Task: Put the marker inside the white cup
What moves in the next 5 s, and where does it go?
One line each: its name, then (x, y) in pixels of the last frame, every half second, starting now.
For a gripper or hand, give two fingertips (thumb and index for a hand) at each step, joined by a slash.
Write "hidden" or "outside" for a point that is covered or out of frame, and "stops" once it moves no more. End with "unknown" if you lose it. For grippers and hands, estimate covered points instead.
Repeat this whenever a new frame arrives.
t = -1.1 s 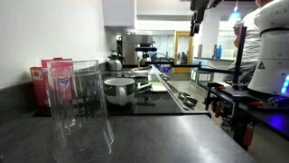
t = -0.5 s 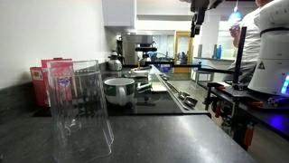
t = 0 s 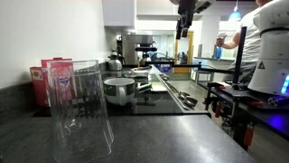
green marker: (144, 86) (144, 86) (144, 86) (144, 86) (144, 86) (144, 86) (140, 81) (128, 67) (116, 52) (108, 43) (118, 54)
operator's hand: (219, 38)/(216, 41) (217, 47)/(214, 50) (214, 55)/(211, 58) (215, 58)/(211, 62) (216, 59)/(212, 63) (218, 57)/(214, 61) (220, 51)/(216, 53) (223, 50)/(219, 53) (226, 49)/(222, 52) (228, 47)/(224, 50) (227, 44)/(223, 46)
gripper: (177, 39)/(183, 37) (157, 51)/(165, 52) (146, 66)/(154, 70) (140, 79)/(149, 83) (137, 84)/(144, 87) (141, 88)/(143, 89) (135, 86)/(137, 86) (123, 61)/(125, 62) (116, 53)/(117, 53) (102, 32)/(101, 32) (115, 57)/(116, 58)

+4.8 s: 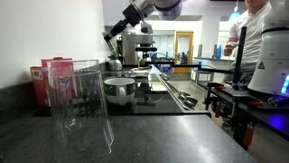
green marker: (110, 45) (128, 67) (130, 60) (134, 57) (137, 53) (133, 54) (124, 61) (119, 72) (120, 88) stops
operator's hand: (228, 45)/(225, 48) (224, 42)/(220, 44) (222, 42)/(218, 44) (219, 42)/(215, 45) (214, 45)/(210, 47) (209, 49)/(205, 52) (207, 54)/(203, 57) (208, 55)/(204, 58) (212, 47)/(209, 49) (218, 41)/(214, 44) (222, 37)/(218, 40)
gripper: (107, 40)/(106, 41) (121, 63)/(122, 63) (124, 57)/(125, 57) (130, 56)/(133, 55) (132, 50)/(135, 48) (131, 52)/(135, 51) (117, 58)/(122, 57) (113, 71)/(118, 69) (107, 69)/(121, 64) (108, 52)/(124, 43) (119, 44)/(131, 36)

